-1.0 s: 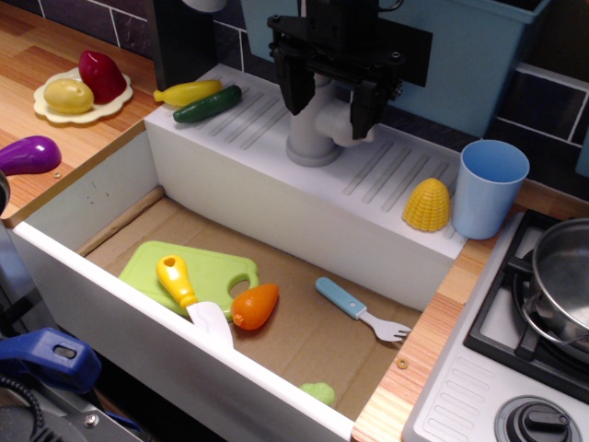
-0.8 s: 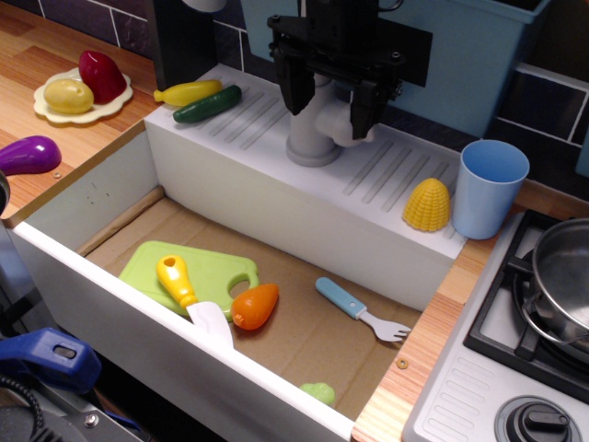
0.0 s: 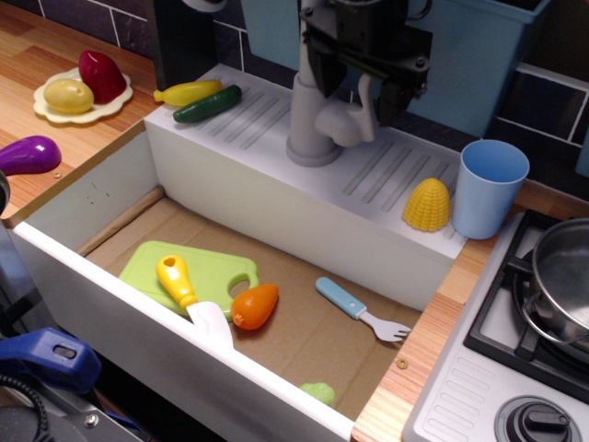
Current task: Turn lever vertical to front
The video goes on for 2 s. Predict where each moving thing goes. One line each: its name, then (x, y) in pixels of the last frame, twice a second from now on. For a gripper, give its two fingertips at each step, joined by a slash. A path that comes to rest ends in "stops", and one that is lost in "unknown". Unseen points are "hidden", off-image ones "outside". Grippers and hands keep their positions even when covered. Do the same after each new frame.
gray faucet lever: (355, 114) (355, 114) (355, 114) (348, 127) (341, 139)
black robot gripper: (329, 96)/(386, 124) (347, 79)/(389, 100) (364, 85)/(380, 90) (341, 124)/(356, 128) (318, 163)/(332, 167)

